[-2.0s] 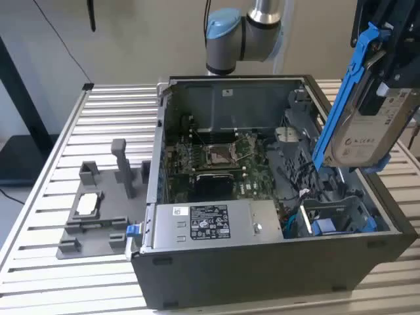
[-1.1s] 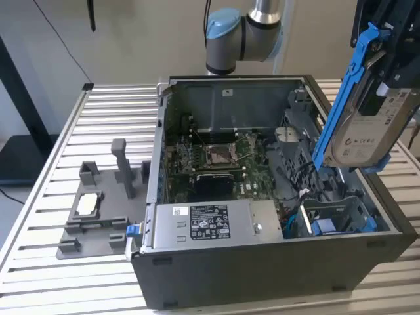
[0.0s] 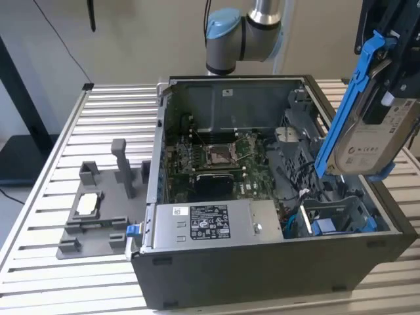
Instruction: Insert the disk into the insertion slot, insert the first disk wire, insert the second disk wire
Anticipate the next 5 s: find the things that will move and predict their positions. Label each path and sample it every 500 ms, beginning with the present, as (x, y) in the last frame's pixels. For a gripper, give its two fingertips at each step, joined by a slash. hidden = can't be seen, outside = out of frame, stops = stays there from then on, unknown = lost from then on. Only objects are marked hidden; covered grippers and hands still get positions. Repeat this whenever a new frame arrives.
hard disk in blue caddy: (381, 114) (380, 123) (377, 128) (373, 133) (370, 138) (366, 144) (363, 150) (361, 156) (359, 162) (358, 168) (355, 172)
black Robotiq gripper: (371, 123)/(367, 111) (369, 132)/(365, 120) (367, 137)/(363, 126) (364, 142)/(360, 131) (361, 148)/(357, 136) (358, 154)/(354, 142) (354, 159)/(350, 148) (353, 166)/(350, 154) (353, 172)/(349, 160) (352, 178)/(348, 166) (350, 182)/(345, 170)

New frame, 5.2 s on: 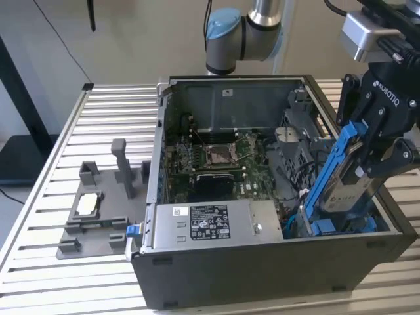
hard disk in blue caddy: (354, 173) (354, 173) (354, 173) (355, 174) (356, 175) (351, 184) (346, 194) (341, 203) (336, 212) (327, 231) (327, 231)
black Robotiq gripper: (348, 184)/(344, 172) (348, 184)/(343, 172) (349, 183)/(344, 171) (350, 184)/(345, 172) (350, 186)/(346, 174) (348, 189)/(342, 174) (346, 193)/(338, 173) (344, 197)/(334, 173) (342, 201)/(330, 173) (345, 195)/(331, 168) (347, 191)/(331, 165)

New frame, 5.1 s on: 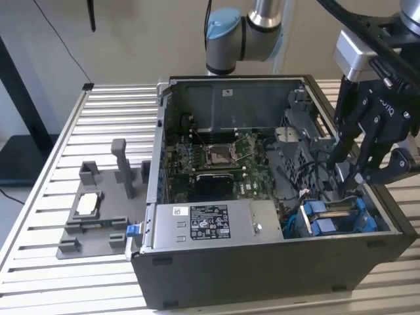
black Robotiq gripper: (347, 190)/(331, 164) (350, 186)/(336, 160) (353, 183)/(340, 156) (355, 181)/(341, 154) (357, 179)/(343, 153) (359, 179)/(344, 152) (361, 179)/(346, 152) (360, 178)/(346, 152) (357, 176)/(344, 152) (352, 171)/(344, 156) (351, 170)/(343, 156)

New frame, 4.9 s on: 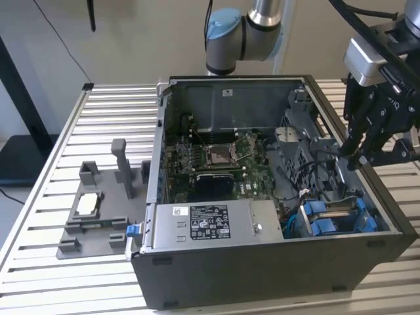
black Robotiq gripper: (351, 170)/(343, 156) (352, 170)/(344, 156) (352, 169)/(345, 156) (352, 169)/(346, 156) (352, 169)/(347, 157) (351, 168)/(348, 157) (351, 169)/(348, 158) (351, 171)/(349, 160) (351, 173)/(350, 162) stops

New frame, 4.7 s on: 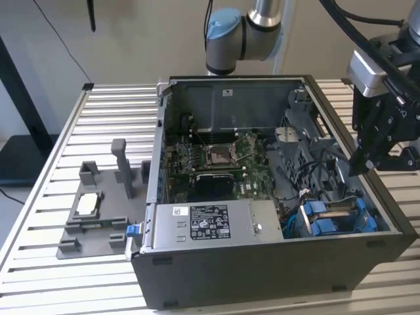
black disk wire: (337, 154) (337, 155) (336, 157) (335, 159) (335, 161) (334, 162) (334, 163) (333, 164) (331, 165) stops
black Robotiq gripper: (352, 176)/(351, 165) (352, 176)/(351, 165) (351, 177)/(349, 168) (348, 179)/(347, 172) (347, 182)/(346, 176) (346, 185)/(345, 178) (345, 186)/(344, 179) (345, 188)/(343, 181) (343, 191)/(342, 184) (342, 195)/(341, 188) (342, 198)/(341, 192)

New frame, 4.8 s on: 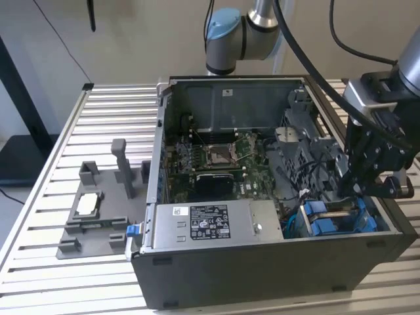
black Robotiq gripper: (342, 197)/(341, 190) (343, 200)/(342, 193) (345, 203)/(343, 196) (345, 203)/(343, 197) (345, 204)/(344, 198) (345, 205)/(344, 198) (346, 204)/(344, 197) (346, 203)/(345, 197) (347, 203)/(346, 196) (350, 200)/(347, 190) (356, 194)/(350, 178)

